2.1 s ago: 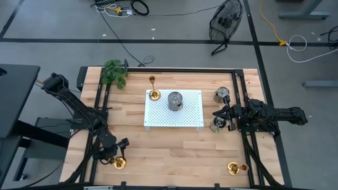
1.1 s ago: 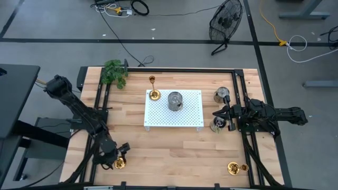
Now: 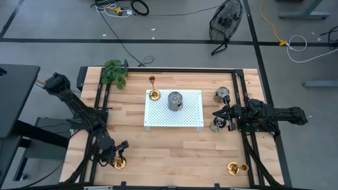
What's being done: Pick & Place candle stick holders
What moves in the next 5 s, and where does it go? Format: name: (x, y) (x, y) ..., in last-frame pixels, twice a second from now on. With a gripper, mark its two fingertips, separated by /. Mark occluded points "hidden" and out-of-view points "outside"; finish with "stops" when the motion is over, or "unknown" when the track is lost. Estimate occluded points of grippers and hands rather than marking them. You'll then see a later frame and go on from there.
gold candlestick holder: (117, 163) (117, 163) (117, 163) (117, 163) (117, 163) (117, 163) (117, 163) (117, 163) (117, 165) (116, 167) (117, 170)
robot's left gripper: (123, 163)/(114, 167) (122, 162)/(113, 166) (122, 163)/(114, 167) (119, 164)/(115, 166) (119, 164)/(115, 166) (118, 165)/(116, 166) (118, 165)/(116, 166) (118, 165)/(116, 166) (117, 166)/(115, 166) (117, 169)/(116, 169) (116, 173)/(116, 173)

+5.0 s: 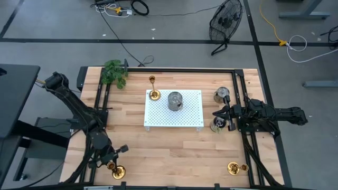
gold candlestick holder: (117, 170) (123, 163) (134, 146) (144, 129) (149, 111) (153, 105) stops
robot's left gripper: (116, 173)/(116, 173) (124, 165)/(123, 166) (141, 144)/(141, 145) (146, 128)/(146, 129) (151, 107)/(151, 108) (156, 103)/(156, 103) (158, 103)/(157, 104) (153, 101)/(153, 102) (154, 101)/(154, 102) stops

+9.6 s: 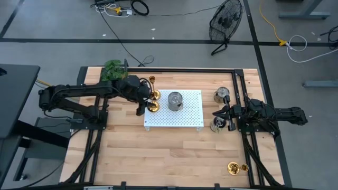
robot's left gripper: (156, 99)/(156, 105) (155, 100)/(155, 105) (152, 99)/(152, 107) (150, 101)/(149, 108) (150, 103)/(149, 107) (150, 103)/(150, 105) (150, 104)/(150, 105) (150, 103)/(150, 104) (144, 103)/(144, 103) stops

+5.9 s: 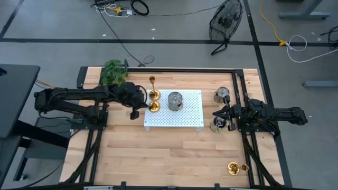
robot's left gripper: (148, 106)/(148, 106) (147, 105)/(147, 105) (144, 108)/(144, 108) (139, 114)/(139, 114) (141, 115)/(141, 115) (140, 117)/(140, 117) (138, 117)/(138, 117) (135, 115)/(135, 115) (134, 116)/(134, 117) stops

